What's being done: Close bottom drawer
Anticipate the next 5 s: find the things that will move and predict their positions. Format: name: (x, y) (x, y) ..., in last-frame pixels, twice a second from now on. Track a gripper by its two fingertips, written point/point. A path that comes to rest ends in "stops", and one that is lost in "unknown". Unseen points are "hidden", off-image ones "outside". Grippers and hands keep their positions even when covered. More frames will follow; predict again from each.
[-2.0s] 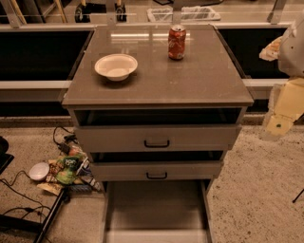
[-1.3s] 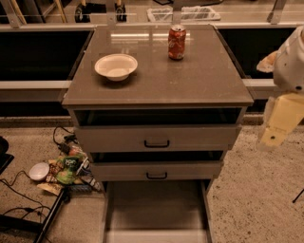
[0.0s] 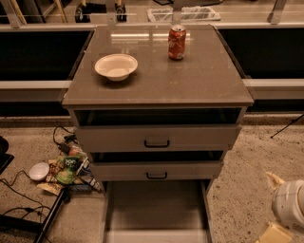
gray drawer with black handle: (157, 214) (157, 214) (157, 214) (157, 214) (157, 214) (157, 214) (157, 214) (157, 214) (157, 214) (157, 211) (157, 206)
robot gripper with yellow fingers: (266, 173)/(254, 241) (265, 188)/(252, 241) (260, 196)/(247, 241) (245, 217)/(235, 241) outside outside outside outside outside outside outside

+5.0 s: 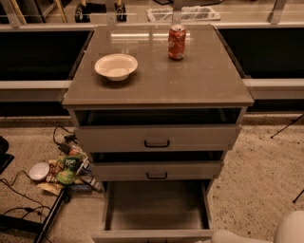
gray drawer with black handle: (157, 206) (156, 201) (156, 194) (156, 186) (156, 186) (155, 179) stops
robot gripper with yellow fingers: outside (167, 239)/(162, 241) (164, 227)/(161, 235) (161, 217)/(159, 224) (163, 212)/(160, 220) (165, 205)/(162, 213) (167, 197)/(164, 205) (168, 201)/(165, 208) (171, 207)/(169, 215) (185, 201)/(183, 207) (196, 194)/(193, 200)

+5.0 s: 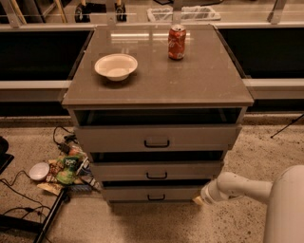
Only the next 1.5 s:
robot gripper with yellow fingers: (196, 194)/(193, 200) (199, 196)/(196, 203) (209, 202)/(206, 212) (232, 202)/(229, 213)

